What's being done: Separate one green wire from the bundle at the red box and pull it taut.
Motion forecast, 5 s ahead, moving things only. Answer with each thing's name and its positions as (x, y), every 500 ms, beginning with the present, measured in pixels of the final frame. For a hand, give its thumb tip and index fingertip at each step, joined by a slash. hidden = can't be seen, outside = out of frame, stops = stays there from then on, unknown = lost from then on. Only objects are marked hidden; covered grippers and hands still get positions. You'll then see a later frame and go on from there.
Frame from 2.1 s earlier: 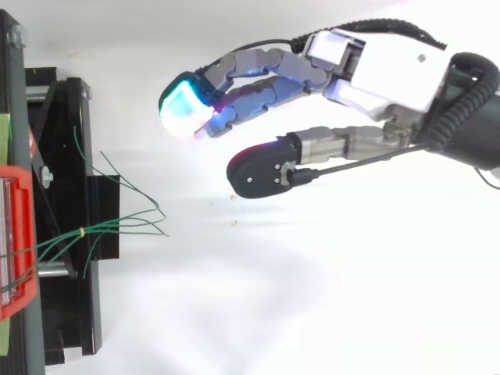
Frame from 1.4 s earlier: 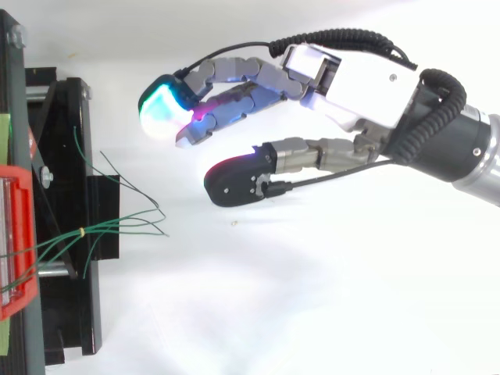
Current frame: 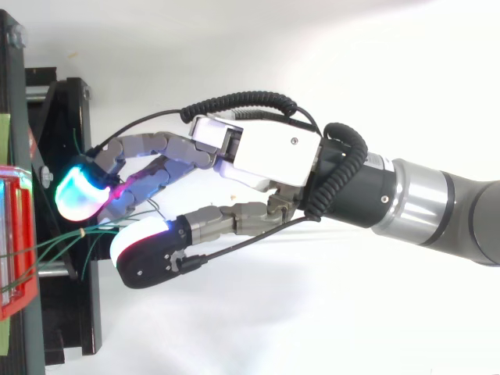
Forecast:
green wire bundle: (91, 228) (91, 228) (102, 241) (113, 254) (113, 267) (109, 270) (109, 265) (109, 260) (116, 258) (123, 261) (126, 263)
single green wire: (110, 221) (111, 222) (124, 237) (138, 252) (138, 268) (134, 273) (135, 267) (139, 259) (146, 258) (154, 260) (158, 261)
small yellow band: (82, 232) (83, 233) (90, 246) (97, 260) (101, 272) (102, 273) (102, 269) hidden hidden hidden hidden
robot hand: (115, 252)/(73, 216) (127, 256)/(95, 224) (125, 279)/(98, 243) (123, 302)/(102, 263) (119, 321)/(105, 287) (107, 320)/(104, 297) (99, 303)/(100, 287) (92, 292)/(96, 284) (91, 293)/(96, 285) (95, 300)/(102, 288) (98, 303)/(106, 290)

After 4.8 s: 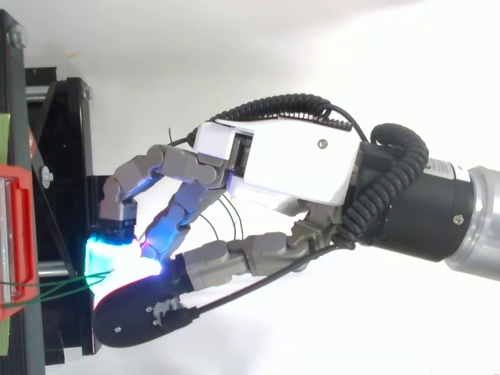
green wire bundle: (125, 262) (127, 264) (125, 262) (125, 265) (125, 267) (126, 270) (127, 274) (128, 278) (126, 277) (125, 278) (128, 286)
single green wire: (158, 261) (158, 261) (159, 258) (160, 259) (159, 258) (159, 257) (160, 258) (161, 260) (160, 267) (160, 265) (162, 273)
robot hand: (97, 302)/(105, 290) (99, 304)/(106, 291) (93, 293)/(104, 286) (98, 300)/(103, 286) (103, 307)/(102, 286) (104, 308)/(102, 285) (106, 312)/(103, 285) (105, 310)/(103, 284) (93, 292)/(104, 283) (100, 304)/(104, 283) (101, 301)/(110, 290)

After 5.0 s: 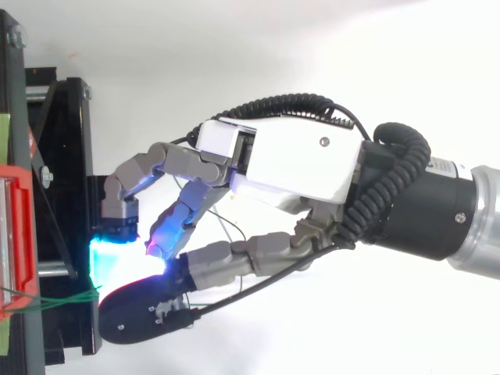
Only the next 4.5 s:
green wire bundle: (128, 286) (128, 286) (124, 286) (114, 286) (105, 286) (97, 285) (97, 296) (99, 305) stops
single green wire: (162, 273) (162, 272) (166, 271) (175, 268) (183, 270) (192, 275) (186, 291) (180, 302) stops
robot hand: (101, 301)/(110, 290) (97, 297)/(111, 290) (106, 294)/(120, 288) (133, 291)/(141, 284) (155, 290)/(159, 283) (175, 290)/(175, 284) (176, 305)/(171, 299) (173, 316)/(166, 309) stops

